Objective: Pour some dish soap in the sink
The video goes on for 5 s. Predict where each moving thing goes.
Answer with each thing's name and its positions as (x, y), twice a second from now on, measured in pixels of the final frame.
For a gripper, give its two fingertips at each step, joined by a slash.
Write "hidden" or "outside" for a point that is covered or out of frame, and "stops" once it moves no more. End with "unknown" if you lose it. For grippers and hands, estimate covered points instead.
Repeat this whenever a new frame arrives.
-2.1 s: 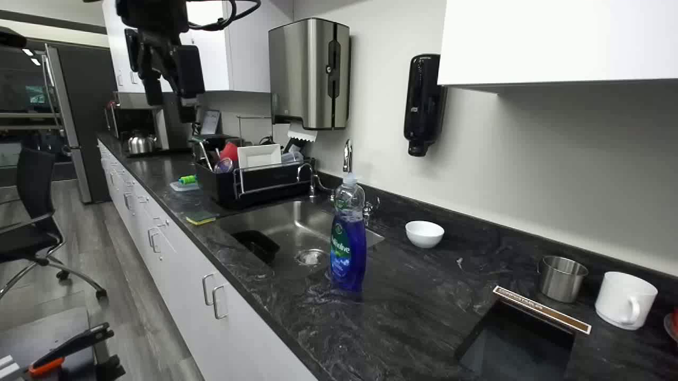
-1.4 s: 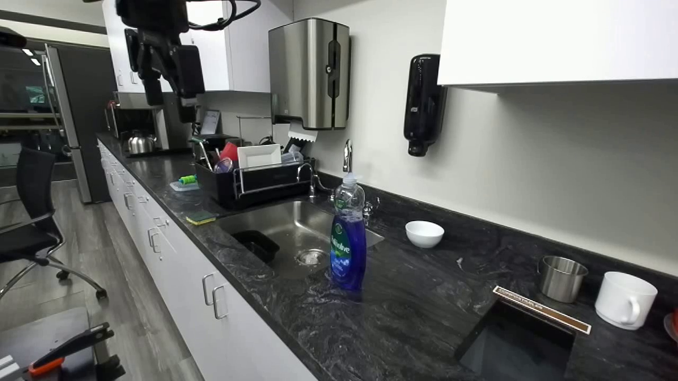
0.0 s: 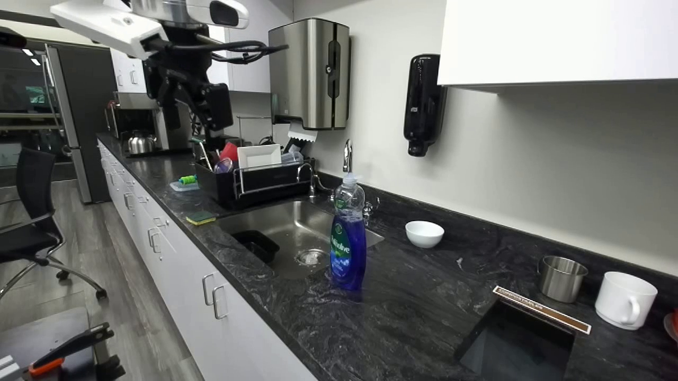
gripper: (214, 148)/(176, 129) (247, 159)/(205, 143) (268, 175)/(225, 159) (290, 175)/(247, 160) (293, 171)/(251, 157) (294, 171)/(251, 157) (307, 190)/(264, 174) (326, 197)/(281, 184) (342, 205)/(296, 196) (352, 206)/(309, 198) (360, 209)/(318, 201)

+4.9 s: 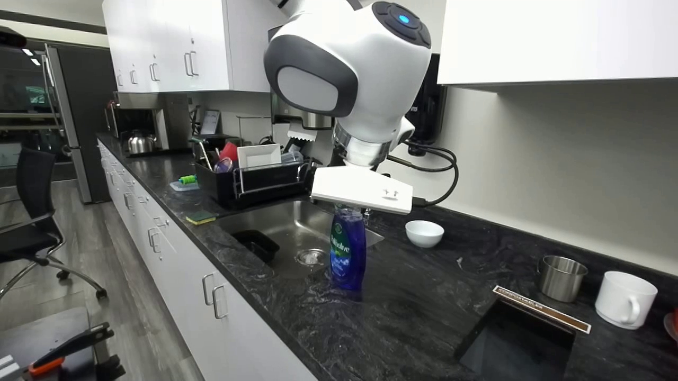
gripper: (360, 209)/(318, 201) (361, 209)/(318, 201) (360, 217)/(318, 212) (376, 224)/(336, 224) (363, 206)/(326, 207) (367, 215)/(332, 216) (372, 218)/(338, 222) (378, 220)/(345, 227) (370, 225)/(339, 232) (369, 231)/(338, 238) (364, 232)/(334, 239)

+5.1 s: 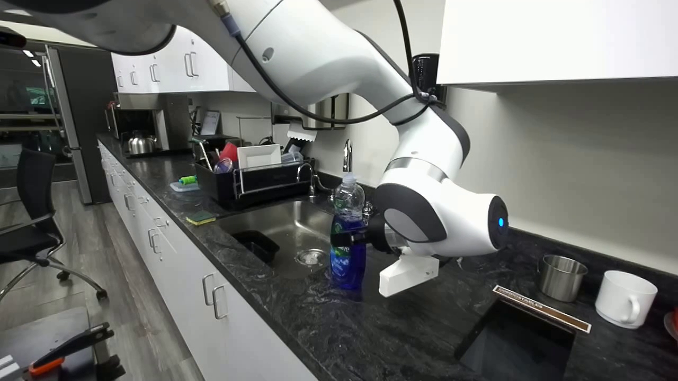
blue dish soap bottle: (347, 237) (347, 237) (345, 236) (352, 240) (358, 244) (362, 250) (354, 262) (347, 272) (347, 271) (347, 274) (342, 282)
gripper: (363, 232)/(333, 238) (358, 233)/(329, 239) (354, 233)/(329, 239) (348, 234)/(334, 237) (362, 239)/(348, 243) (367, 242)/(355, 248) (349, 262)/(338, 268) (348, 262)/(337, 267) (348, 263)/(336, 268) (348, 263)/(336, 268) (348, 263)/(324, 271)

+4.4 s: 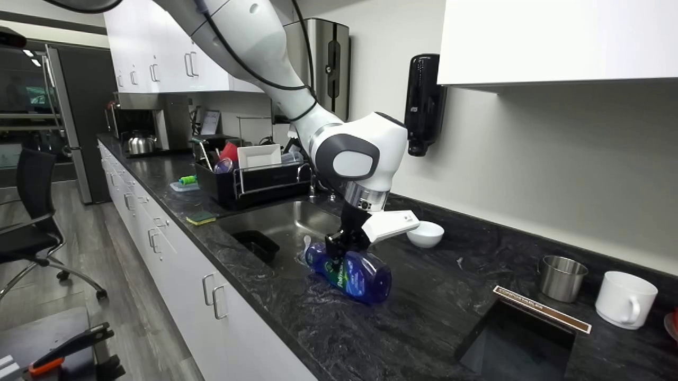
blue dish soap bottle: (347, 272) (343, 280) (339, 289) (337, 292) (337, 292) (337, 292) (337, 292) (337, 291) (338, 287) (339, 283) (341, 275)
gripper: (348, 263)/(336, 268) (348, 264)/(326, 271) (340, 267)/(312, 275) (330, 275)/(302, 282) (328, 275)/(300, 283) (325, 272)/(297, 280) (320, 270)/(293, 277) (318, 271)/(296, 277) (318, 271)/(296, 277) (320, 265)/(297, 272) (325, 246)/(303, 253)

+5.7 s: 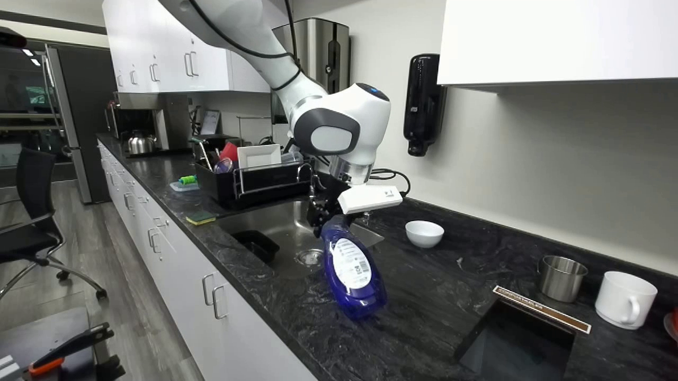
blue dish soap bottle: (349, 264) (349, 258) (347, 251) (345, 247) (343, 245) (343, 246) (340, 246) (335, 244) stops
gripper: (343, 229)/(318, 234) (346, 222)/(320, 226) (349, 215)/(322, 219) (353, 205)/(326, 208) (359, 202)/(330, 204) (360, 206)/(330, 207) (357, 204)/(327, 207) (350, 206)/(320, 211) (348, 203)/(315, 209) (347, 197)/(312, 204) (355, 198)/(319, 205)

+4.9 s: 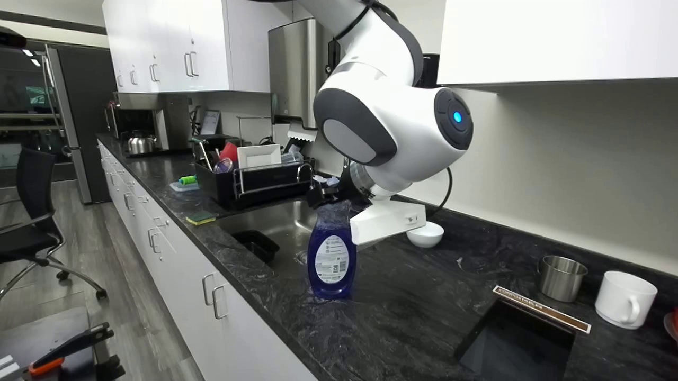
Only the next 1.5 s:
gripper: (351, 198)/(315, 204) (368, 197)/(331, 205) (384, 201)/(345, 210) (413, 210)/(370, 217)

